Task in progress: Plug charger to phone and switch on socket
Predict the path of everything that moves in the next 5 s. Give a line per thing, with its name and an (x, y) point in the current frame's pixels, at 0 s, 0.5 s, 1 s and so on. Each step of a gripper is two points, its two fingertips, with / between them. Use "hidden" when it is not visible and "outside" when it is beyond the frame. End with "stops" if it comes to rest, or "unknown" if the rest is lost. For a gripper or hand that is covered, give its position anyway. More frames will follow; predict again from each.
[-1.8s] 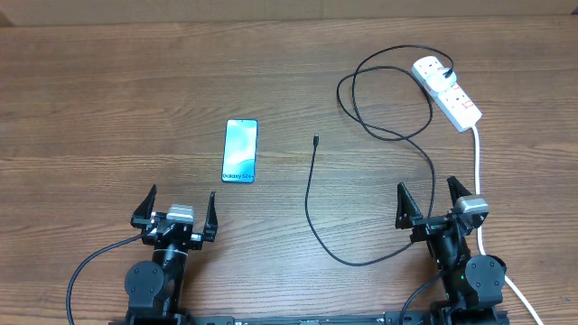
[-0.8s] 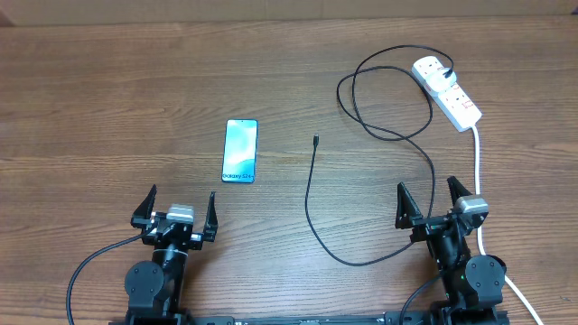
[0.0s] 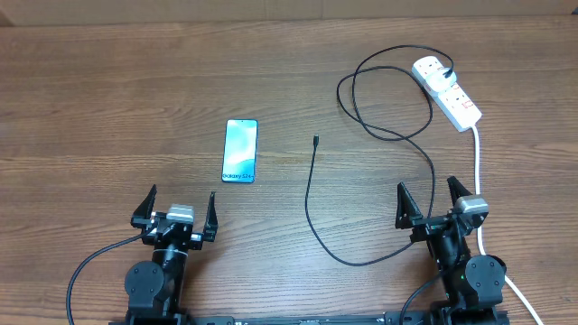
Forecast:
robot's left gripper: (158, 187)/(208, 194) (158, 187)/(208, 194) (158, 187)/(208, 194) (158, 187)/(208, 194) (158, 186)/(208, 193) (153, 182)/(205, 189) (149, 136)/(205, 148) (163, 99)/(214, 111) (180, 98)/(226, 107) (190, 94)/(233, 101) (191, 94)/(235, 100)
robot's right gripper: (402, 185)/(448, 179) (402, 185)/(448, 179) (402, 185)/(448, 179) (402, 185)/(448, 179) (402, 185)/(448, 179) (402, 185)/(448, 179) (402, 185)/(448, 179) (402, 185)/(448, 179) (405, 184)/(451, 179) (396, 187)/(439, 178) (407, 163)/(454, 157)

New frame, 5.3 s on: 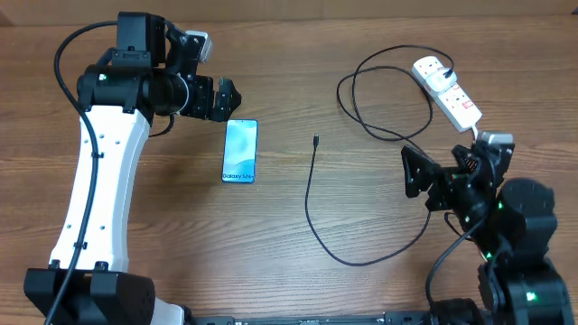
robot's left gripper: (191, 94)/(235, 99) (191, 94)/(235, 99) (189, 97)/(233, 101) (220, 120)/(259, 124) (223, 135)/(263, 139) (222, 145)/(260, 149) (224, 146)/(259, 147) (224, 153)/(258, 154) stops
robot's right gripper: (406, 149)/(452, 147) (400, 143)/(445, 143) (391, 144)/(434, 145) (388, 147)/(431, 148) (385, 152)/(426, 155) stops

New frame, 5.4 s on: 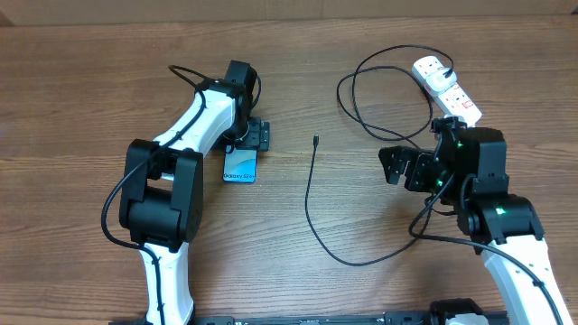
blue-screen Galaxy phone: (241, 151) (242, 152) (243, 152) (242, 155) (242, 155) (242, 147) (241, 147) (242, 144) (239, 124) (232, 112) (225, 99)
robot's left gripper: (225, 147)/(261, 147) (227, 149)/(258, 150) (228, 151)/(256, 151) (229, 153)/(254, 153) (228, 154)/(254, 154) (228, 145)/(254, 145) (228, 144)/(254, 144) (229, 140)/(254, 140) (224, 121)/(250, 117) (222, 114)/(245, 97) (217, 105)/(235, 84)
robot's right gripper: (382, 155)/(423, 158) (382, 155)/(423, 159) (382, 155)/(423, 159) (382, 155)/(423, 159) (382, 155)/(423, 159) (382, 155)/(423, 159) (382, 155)/(423, 159) (382, 155)/(423, 159) (378, 154)/(417, 158) (369, 137)/(394, 148) (338, 115)/(360, 123)

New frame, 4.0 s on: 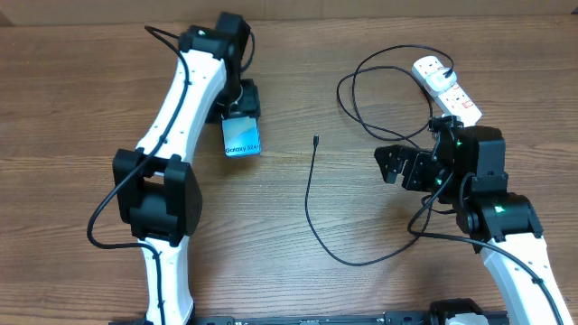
blue-screen Galaxy phone: (239, 124) (232, 112) (225, 99) (222, 96) (219, 93) (218, 92) (218, 92) (220, 92) (223, 93) (234, 97) (247, 100)
black charger cable plug: (316, 141) (316, 141) (316, 141) hidden hidden hidden hidden (282, 152) (271, 155) (263, 148) (262, 146)
robot's left gripper: (224, 121)/(250, 117) (222, 114)/(245, 97) (217, 105)/(235, 84) (212, 101)/(230, 80) (208, 98)/(226, 78) (208, 98)/(226, 78) (208, 98)/(226, 78) (209, 98)/(228, 79) (209, 99)/(230, 83) (221, 102)/(242, 87) (237, 104)/(260, 91)
robot's right gripper: (378, 154)/(417, 158) (369, 137)/(394, 148) (338, 115)/(360, 123) (326, 130)/(343, 134) (315, 141)/(327, 143) (313, 140)/(321, 140) (320, 148)/(320, 148) (297, 149)/(297, 149) (271, 162)/(271, 162) (265, 153)/(265, 153) (265, 151)/(265, 151)

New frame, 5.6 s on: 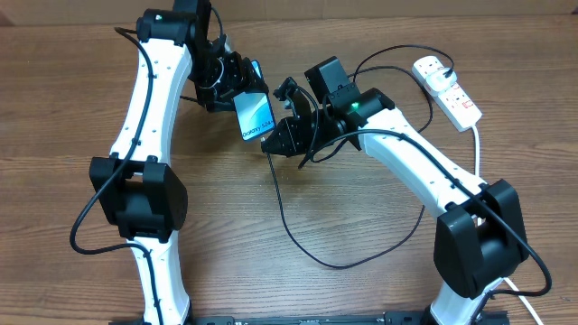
blue-screen Galaxy phone: (251, 101) (249, 103) (245, 107) (245, 107) (245, 107) (241, 102) (236, 95) (240, 92) (241, 93) (243, 94) (274, 69)
black charger cable plug: (265, 143) (265, 143) hidden hidden hidden hidden hidden hidden hidden hidden (355, 107)
robot's left gripper: (239, 105)/(262, 92) (230, 103)/(254, 91) (232, 109)/(257, 99) (233, 110)/(256, 97) (233, 110)/(256, 97) (225, 111)/(243, 89) (237, 109)/(247, 83) (244, 109)/(253, 82) (247, 110)/(256, 82) (247, 109)/(255, 82) (244, 102)/(262, 76)
robot's right gripper: (267, 149)/(267, 149) (284, 148)/(284, 148) (311, 139)/(332, 140) (307, 111)/(338, 119) (355, 113)/(395, 115) (293, 101)/(328, 112) (258, 99)/(286, 109) (254, 96)/(267, 101) (254, 96)/(262, 99) (258, 95)/(258, 95) (295, 78)/(295, 78)

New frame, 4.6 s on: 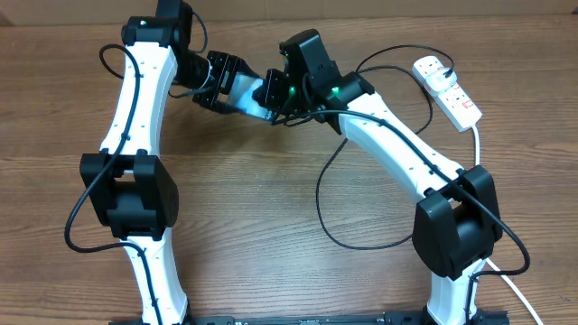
blue-screen Galaxy phone: (244, 94) (281, 63) (285, 41) (273, 31) (267, 25) (266, 24) (265, 23) (268, 37) (239, 63) (219, 81) (230, 82)
robot's left gripper: (247, 108)/(256, 81) (250, 90)/(267, 67) (274, 51)/(280, 32) (271, 36)/(275, 21) (270, 21)/(271, 19) (270, 19)/(270, 19) (269, 16)/(269, 16) (267, 20)/(267, 20) (224, 42)/(224, 42) (217, 80)/(217, 80) (230, 62)/(230, 62)
robot's right gripper: (260, 96)/(260, 96) (297, 70)/(297, 70) (299, 35)/(299, 35) (282, 34)/(282, 34) (276, 34)/(276, 34) (276, 35)/(276, 35) (270, 35)/(277, 49) (297, 26)/(310, 44) (329, 78)/(350, 92) (352, 117)/(373, 125) (351, 123)/(363, 129)

